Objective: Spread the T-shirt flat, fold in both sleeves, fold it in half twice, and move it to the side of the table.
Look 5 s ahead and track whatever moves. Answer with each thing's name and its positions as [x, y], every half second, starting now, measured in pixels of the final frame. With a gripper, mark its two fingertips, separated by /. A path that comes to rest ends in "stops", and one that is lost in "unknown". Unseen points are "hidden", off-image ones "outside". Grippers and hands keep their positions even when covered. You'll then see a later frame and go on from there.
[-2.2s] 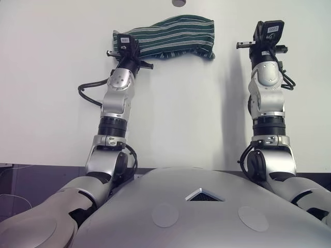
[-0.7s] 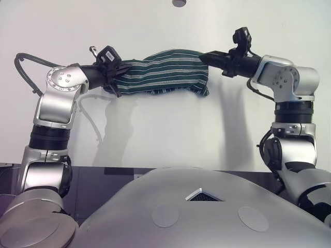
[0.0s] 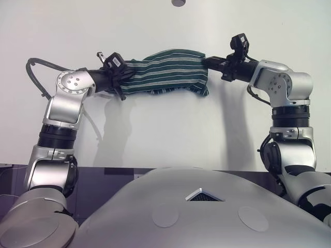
green striped T-shirt: [160, 73] [164, 69] [161, 72] [161, 67] [164, 40] [167, 13] [167, 13] [166, 32] [165, 50] [165, 65] [165, 80]
left gripper: [134, 70]/[135, 72] [110, 53]/[115, 57] [115, 65]/[120, 69] [118, 63]/[119, 65] outside outside outside outside [145, 83]/[146, 86] [141, 80]/[142, 84] [134, 75]/[137, 82]
right gripper: [202, 61]/[205, 59] [213, 38]/[216, 34] [206, 52]/[208, 48] [202, 57]/[204, 53] outside outside outside outside [237, 72]/[238, 69] [235, 64]/[236, 59] [231, 50]/[233, 43]

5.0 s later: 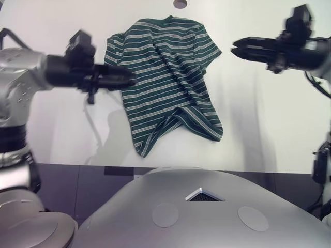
green striped T-shirt: [165, 80] [177, 92] [175, 91] [174, 90] [168, 88] stops
left gripper: [134, 75]/[137, 82] [149, 109]/[151, 111] [132, 88]/[133, 90] [115, 68]/[116, 69] [100, 54]/[101, 56] [120, 42]/[121, 44] [140, 40]/[145, 43] [145, 47]/[153, 57] [128, 48]/[137, 63] [109, 54]/[117, 59] [124, 59]/[126, 61]
right gripper: [231, 50]/[233, 43] [194, 103]/[194, 100] [192, 87]/[192, 84] [190, 71]/[190, 68] [193, 58]/[194, 56] [210, 29]/[212, 27] [222, 38]/[224, 36] [227, 66]/[228, 64] [229, 61]/[231, 58] [233, 58]/[234, 55] [232, 58]/[234, 55]

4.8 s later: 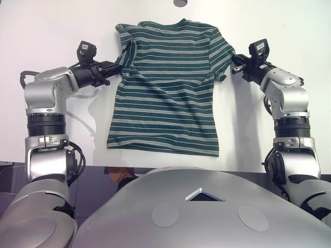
green striped T-shirt: [167, 89] [168, 89] [169, 89] [167, 90] [165, 91] [165, 92] [166, 92] [164, 83] [160, 69] [155, 54] [156, 54]
left gripper: [119, 65]/[121, 67] [131, 50]/[132, 52] [159, 78]/[160, 82] [146, 45]/[151, 50] [125, 40]/[133, 48] [109, 118]/[106, 134] [120, 132]/[119, 139] [121, 115]/[121, 118] [114, 77]/[115, 79] [108, 38]/[109, 41] [130, 59]/[130, 61]
right gripper: [232, 58]/[234, 55] [232, 58]/[233, 55] [236, 46]/[237, 43] [189, 47]/[190, 44] [193, 60]/[202, 51] [226, 138]/[224, 131] [215, 136]/[215, 132] [207, 111]/[208, 109] [201, 72]/[202, 69] [195, 32]/[196, 29] [191, 43]/[192, 40]

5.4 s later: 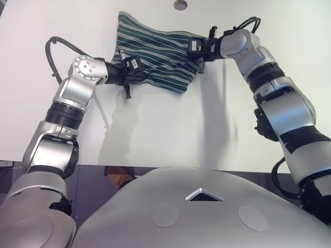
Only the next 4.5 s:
green striped T-shirt: [156, 54] [157, 61] [158, 61] [162, 62] [166, 63] [169, 64] [202, 53] [242, 53] [290, 68] [320, 78]
left gripper: [147, 75]/[147, 77] [133, 61]/[133, 64] [137, 85]/[138, 96] [138, 74]/[139, 82] [139, 63]/[140, 68] [130, 50]/[131, 52] [113, 35]/[115, 36] [104, 23]/[107, 24] [110, 16]/[113, 16] [114, 12]/[116, 12]
right gripper: [188, 51]/[188, 48] [184, 63]/[184, 60] [198, 82]/[196, 69] [194, 74]/[193, 65] [190, 67]/[190, 62] [208, 14]/[209, 12] [218, 35]/[219, 32] [237, 38]/[238, 36] [271, 15]/[273, 14] [292, 2]/[294, 1]

